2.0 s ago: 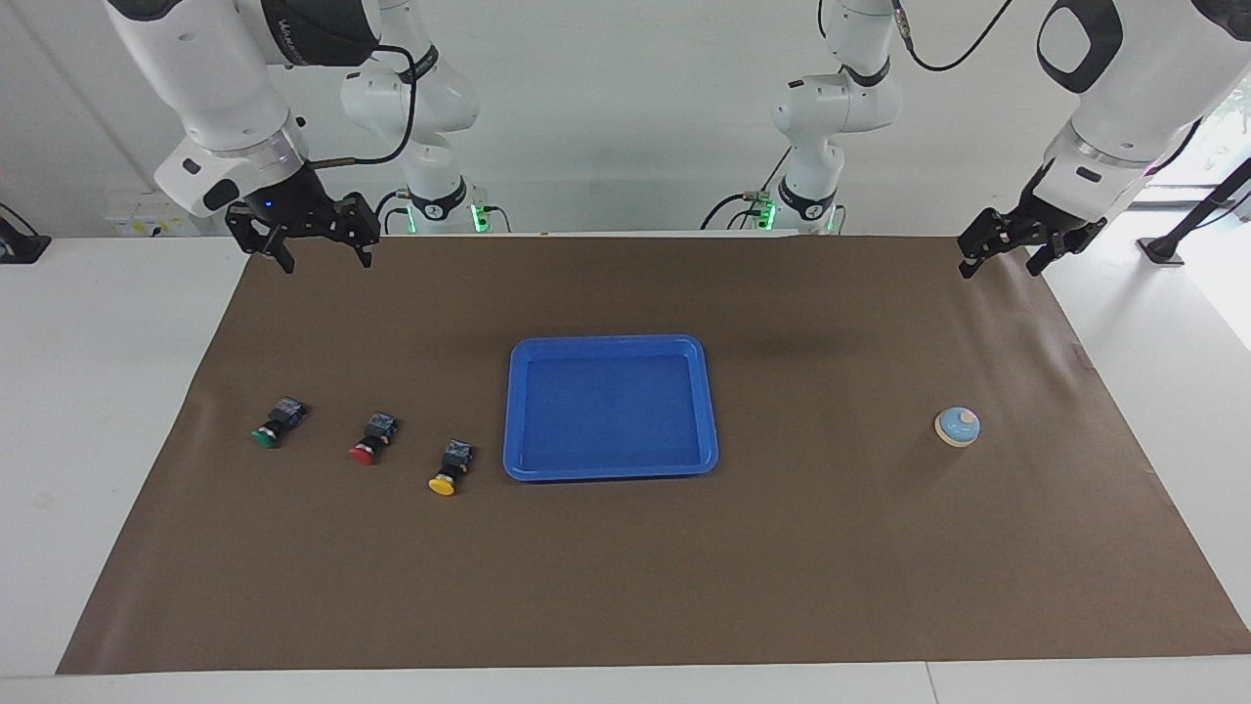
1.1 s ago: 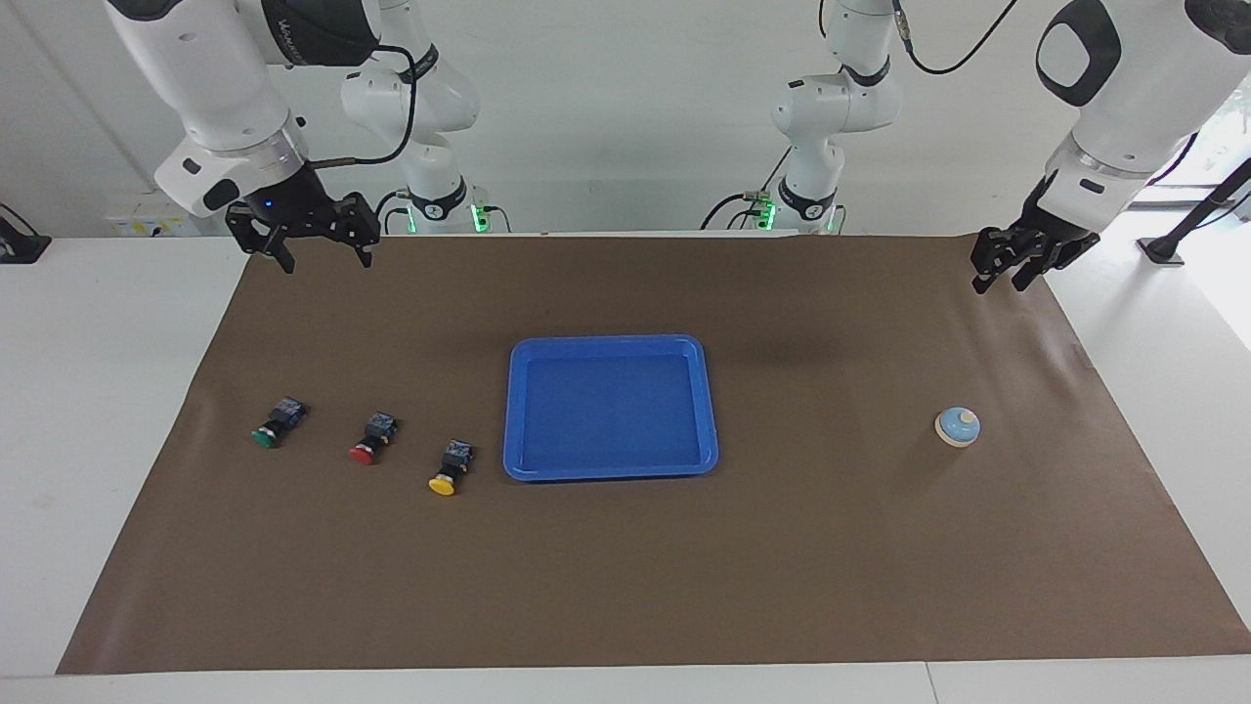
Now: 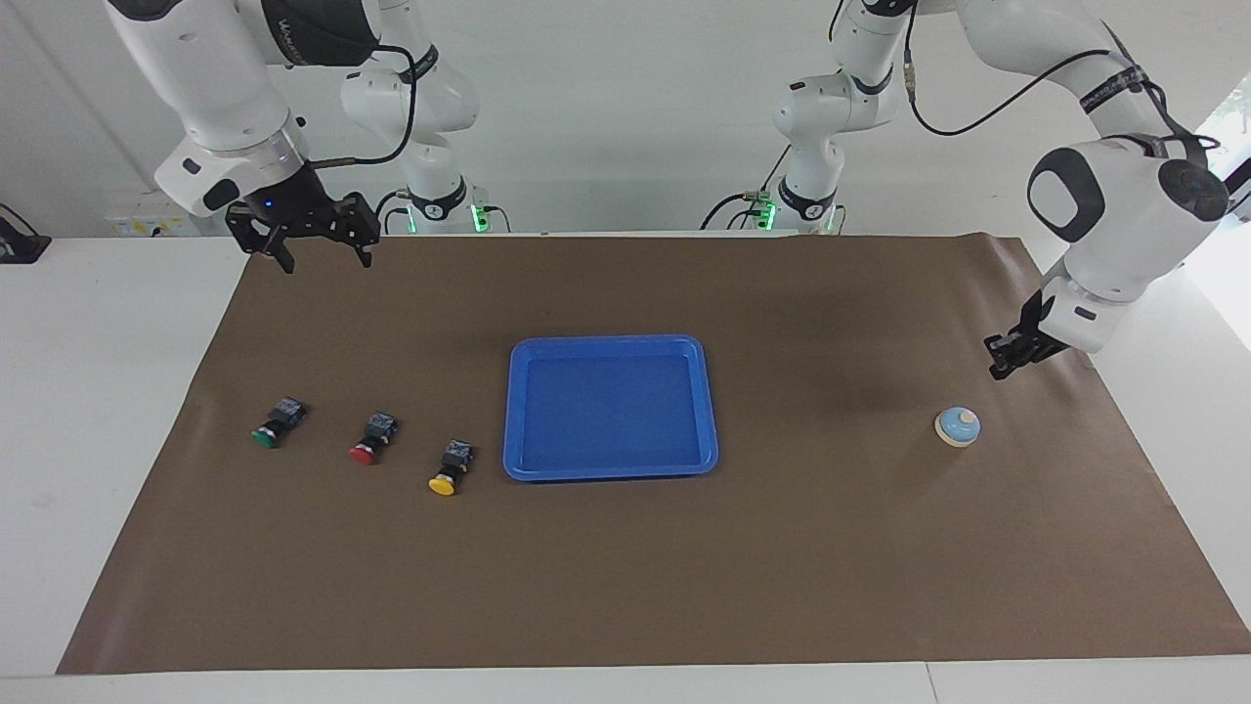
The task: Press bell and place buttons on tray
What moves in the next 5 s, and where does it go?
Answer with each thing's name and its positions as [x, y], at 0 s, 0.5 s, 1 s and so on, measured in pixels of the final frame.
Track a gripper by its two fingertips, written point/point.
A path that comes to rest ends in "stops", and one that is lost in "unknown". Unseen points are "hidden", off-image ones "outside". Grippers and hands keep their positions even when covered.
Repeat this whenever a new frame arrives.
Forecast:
robot's left gripper: [1002, 389]/[1002, 389] [988, 405]/[988, 405] [973, 418]/[974, 418] [962, 373]/[978, 370] [943, 280]/[1000, 275] [948, 279]/[1006, 275] [949, 282]/[1011, 278] [940, 284]/[1003, 281] [932, 280]/[994, 278] [942, 289]/[1005, 286] [942, 282]/[1006, 279]
robot's right gripper: [293, 266]/[365, 261] [293, 266]/[365, 261] [293, 266]/[365, 261] [293, 266]/[365, 261] [293, 266]/[365, 261] [293, 266]/[365, 261] [293, 266]/[365, 261] [289, 266]/[361, 261] [342, 311]/[410, 308] [402, 418]/[461, 417] [427, 461]/[483, 459]

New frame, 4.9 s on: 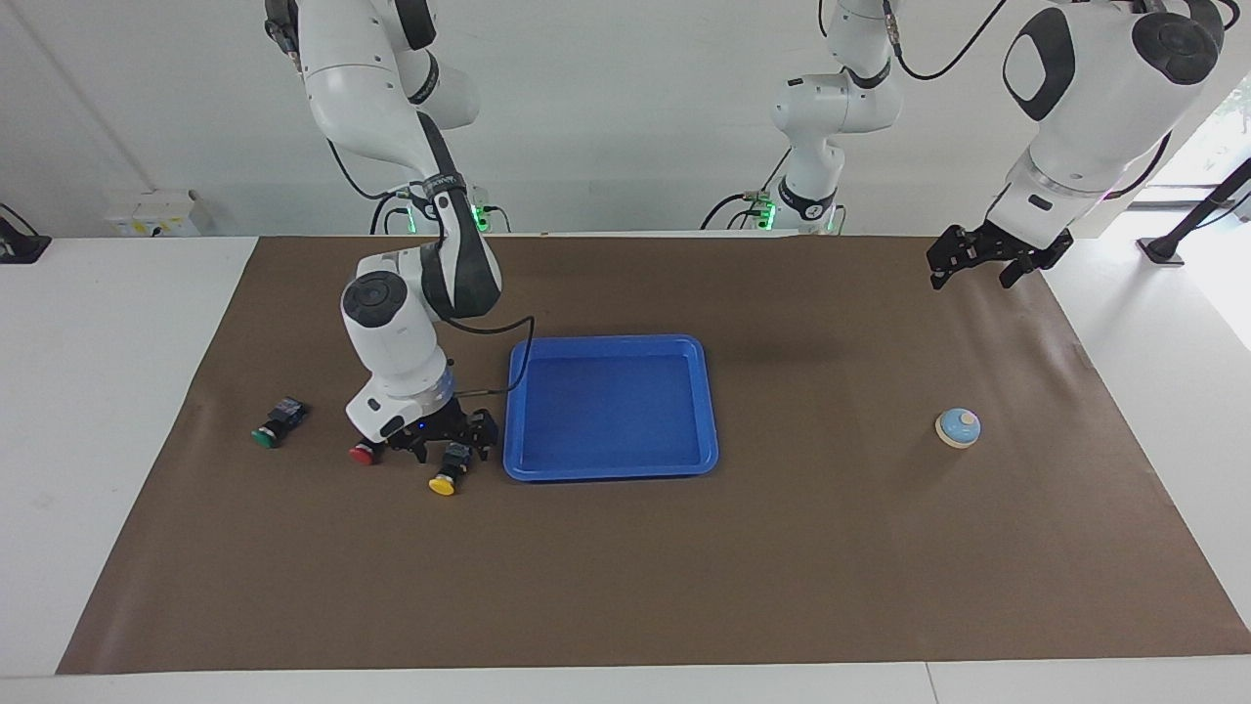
yellow push button: [451, 467] [452, 468] [453, 469] [453, 463] [514, 426] [554, 418] [568, 417] stops
robot's right gripper: [424, 458]/[480, 456] [433, 476]/[487, 474] [442, 478]/[476, 479] [445, 469]/[469, 471] [499, 430]/[524, 433] [548, 427]/[571, 430] [562, 424]/[584, 427] [556, 422]/[587, 428] [480, 403]/[534, 419] [349, 409]/[405, 423] [340, 420]/[392, 436]

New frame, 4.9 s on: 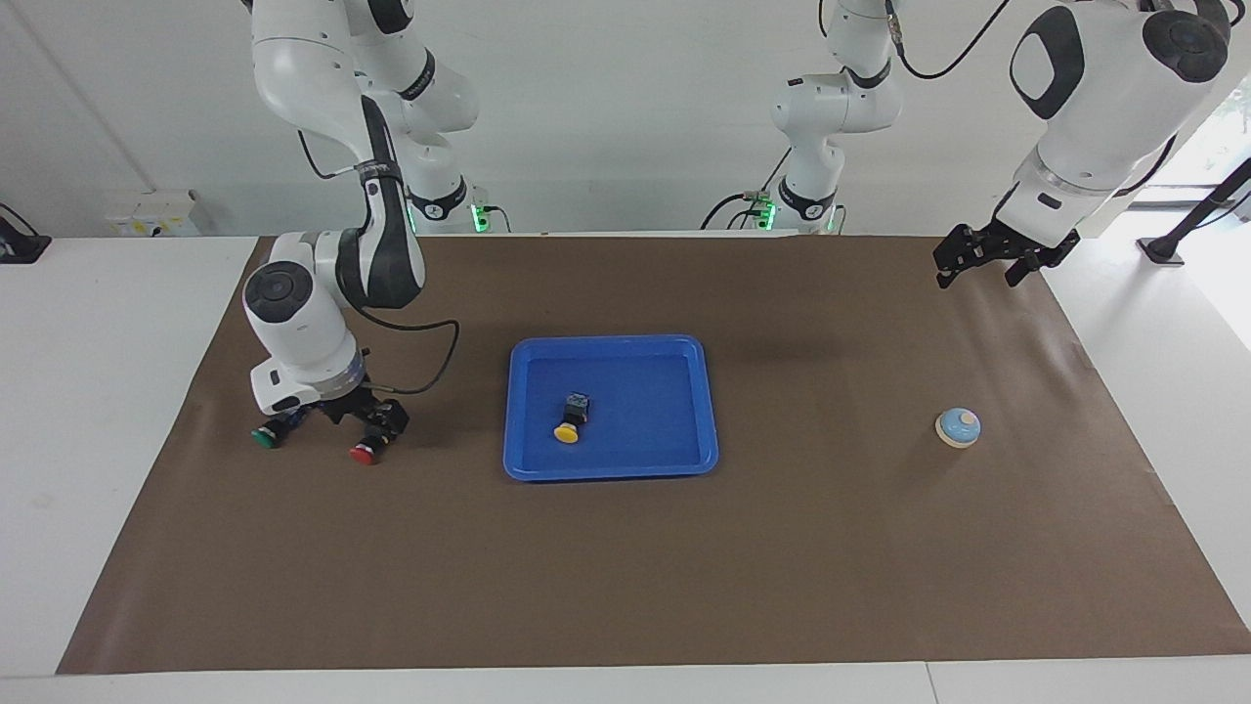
red push button: [373, 438] [373, 438] [373, 438] [396, 430] [469, 409] [558, 395] [618, 401] [629, 413] stops
robot's right gripper: [340, 420]/[391, 435] [349, 425]/[399, 439] [356, 430]/[393, 439] [358, 424]/[381, 430] [419, 400]/[446, 404] [553, 381]/[577, 386] [629, 395]/[652, 400] [622, 409]/[644, 414] [620, 408]/[642, 413] [606, 402]/[653, 412] [493, 393]/[549, 408]

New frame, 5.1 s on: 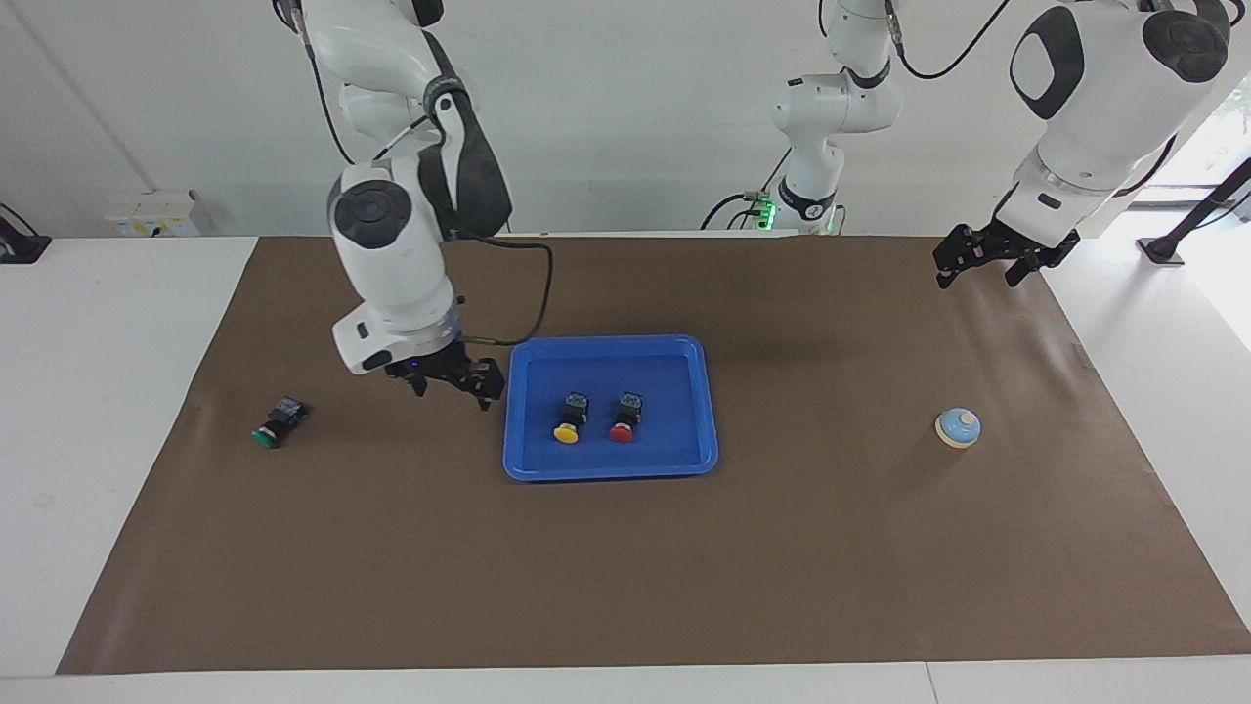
green push button: [279, 422] [279, 422] [279, 422] [279, 422] [284, 420] [294, 414] [442, 398] [598, 377] [656, 386] [665, 396] [665, 399]
robot's right gripper: [433, 391]/[492, 405] [269, 401]/[328, 415] [254, 404]/[306, 418] [249, 409]/[298, 425] [266, 420]/[302, 430] [283, 410]/[307, 416] [426, 397]/[455, 399] [586, 375]/[612, 377] [653, 389]/[678, 390] [653, 396]/[680, 397] [589, 393]/[644, 403]

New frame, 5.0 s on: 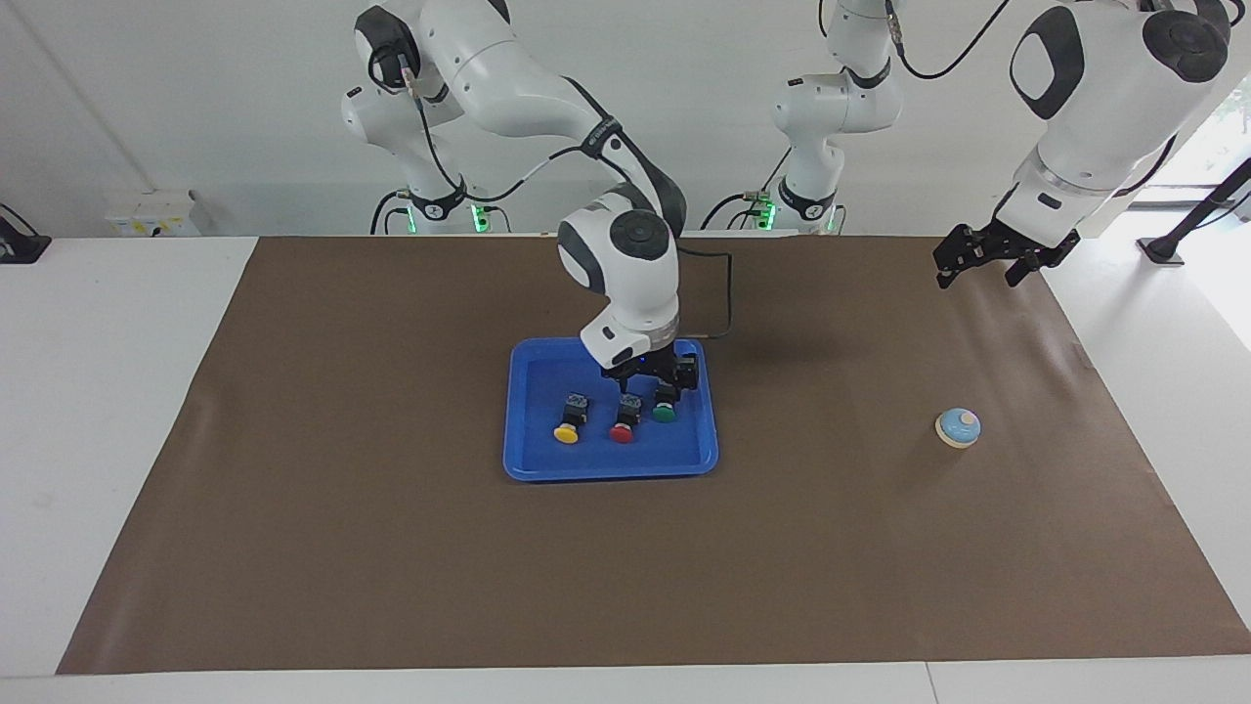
robot's left gripper: [949, 281]/[1013, 277] [949, 281]/[1013, 277] [949, 280]/[1012, 277] [993, 327]/[1013, 324] [984, 405]/[985, 405] [978, 422]/[980, 421] [963, 353]/[1007, 347] [942, 298]/[1000, 294] [943, 299]/[1004, 296] [951, 298]/[1014, 296] [952, 295]/[1015, 292]
robot's right gripper: [583, 394]/[639, 403] [407, 386]/[472, 383] [338, 317]/[406, 313] [306, 252]/[376, 252] stops

